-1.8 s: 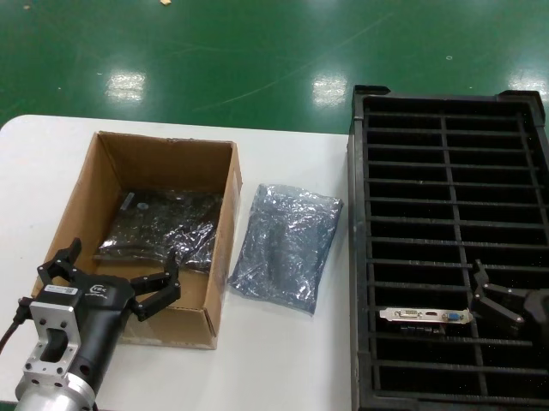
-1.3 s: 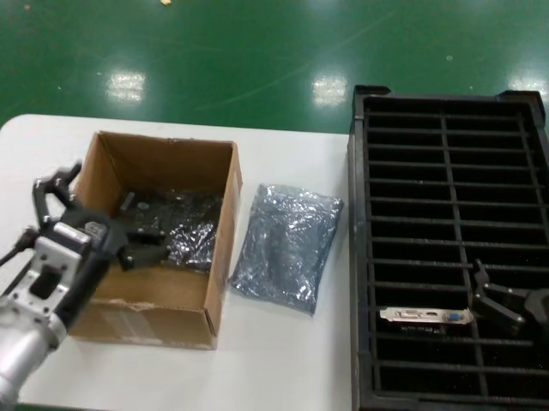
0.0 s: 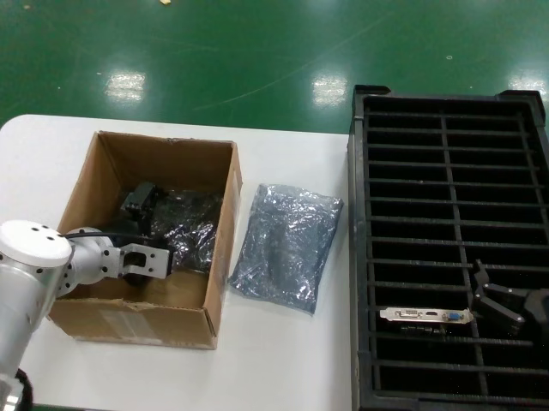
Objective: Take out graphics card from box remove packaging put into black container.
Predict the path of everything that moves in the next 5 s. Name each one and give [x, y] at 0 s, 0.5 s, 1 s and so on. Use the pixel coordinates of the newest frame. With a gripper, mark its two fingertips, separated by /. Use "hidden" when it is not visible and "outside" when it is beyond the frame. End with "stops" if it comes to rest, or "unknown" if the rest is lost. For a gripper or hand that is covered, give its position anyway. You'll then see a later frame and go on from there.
graphics card: [160, 225] [159, 217] [158, 210] [157, 202] [155, 188] [152, 174] [159, 165] [167, 158] [215, 196] stops
translucent anti-static bag: [161, 228] [162, 220] [162, 212] [163, 204] [160, 189] [158, 174] [164, 164] [173, 155] [223, 195] stops
left gripper: [158, 190]/[149, 267] [157, 191]/[151, 245] [156, 191]/[152, 223] [154, 192]/[154, 200] [147, 177]/[146, 185] [140, 161]/[139, 170] [149, 145]/[147, 154] [161, 128]/[160, 138] [213, 172]/[211, 181] stops
right gripper: [478, 261]/[547, 246] [478, 261]/[547, 246] [478, 261]/[547, 246] [478, 261]/[547, 246] [478, 261]/[547, 246] [478, 261]/[547, 246] [478, 261]/[547, 246] [478, 261]/[547, 246] [478, 261]/[547, 246] [476, 220]/[547, 201] [455, 183]/[538, 159]

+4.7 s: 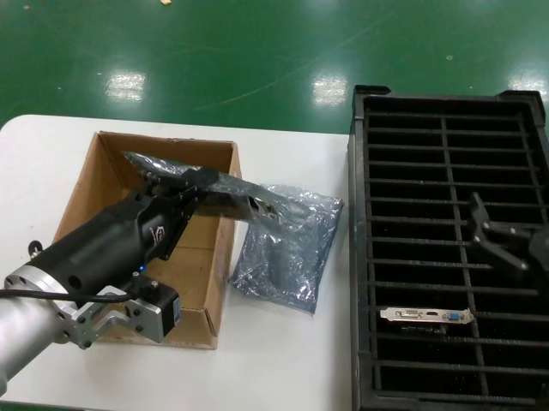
right gripper: [474, 194]/[547, 173] [443, 175]/[530, 149] [401, 191]/[458, 173] [359, 206]/[387, 196] [320, 218]/[323, 214] [290, 215]/[293, 210] [267, 212]/[271, 208] [263, 218]/[267, 213] [256, 213]/[270, 198] [253, 207]/[261, 197] [261, 202]/[265, 193]

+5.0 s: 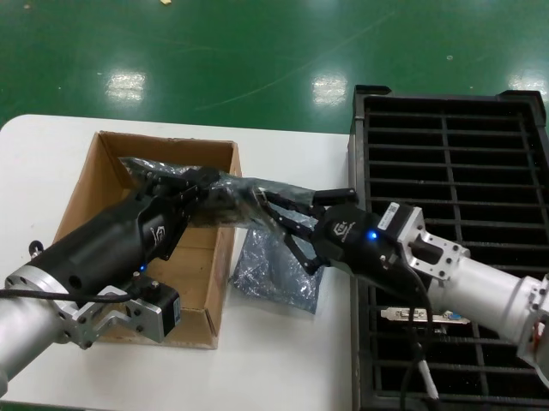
graphics card: [216, 196] [238, 195] [304, 193] [371, 190] [424, 195] [424, 227] [427, 251] [431, 263] [432, 269] [431, 263] [440, 269]
translucent anti-static bag: [220, 195] [220, 193] [226, 185] [232, 177] [238, 170] stops
right gripper: [261, 202]/[265, 193] [265, 190]/[270, 183] [337, 184]/[342, 176] [408, 177]/[414, 169] [461, 180]/[466, 171] [443, 215]/[449, 204] [439, 239]/[444, 228] [443, 250]/[447, 240] [445, 258]/[449, 247] [443, 249]/[448, 239] [453, 258]/[457, 247]

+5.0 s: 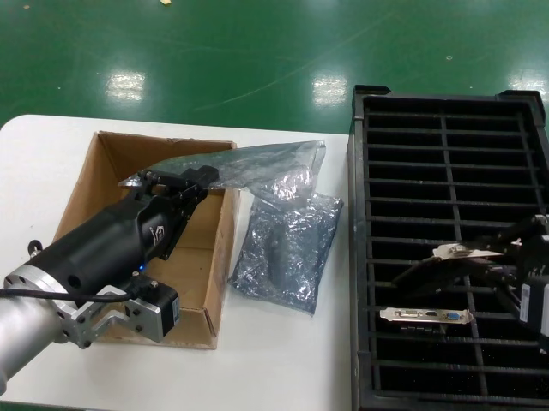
graphics card: [440, 269] [442, 262] [434, 262] [427, 264] [430, 262] [426, 251] [423, 244] [429, 252] [433, 253] [430, 254] [421, 262]
right gripper: [453, 258]/[457, 247] [456, 250]/[460, 240] [448, 250]/[452, 240] [439, 251]/[442, 241] [448, 249]/[451, 239] [444, 239]/[448, 228] [439, 231]/[443, 220] [443, 238]/[447, 227] [445, 239]/[449, 228] [439, 240]/[443, 229] [424, 252]/[426, 241]

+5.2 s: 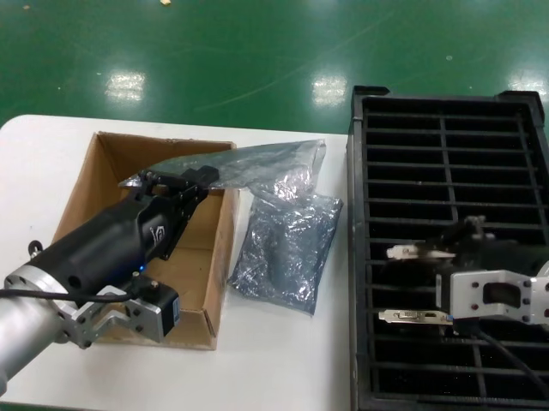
graphics card: [417, 265] [415, 275] stops
translucent anti-static bag: [238, 170] [238, 170] [237, 170] [236, 170] [219, 166] [214, 186] [207, 207] [196, 222] [181, 232] [166, 242] [157, 248]
left gripper: [213, 170]/[212, 178] [213, 170]/[212, 178] [212, 169]/[211, 178] [211, 169]/[210, 177] [197, 161]/[198, 168] [189, 153]/[202, 181] [162, 151]/[204, 203] [131, 165]/[198, 222] [108, 196]/[186, 236] [85, 228]/[174, 250] [71, 247]/[166, 258]
right gripper: [418, 257]/[419, 247] [416, 268]/[426, 239] [430, 228]/[467, 181] [454, 158]/[527, 101] [449, 166]/[533, 103] [437, 176]/[525, 115] [428, 189]/[521, 137] [433, 205]/[526, 163] [449, 226]/[535, 194] [464, 246]/[544, 225] [474, 259]/[547, 243]

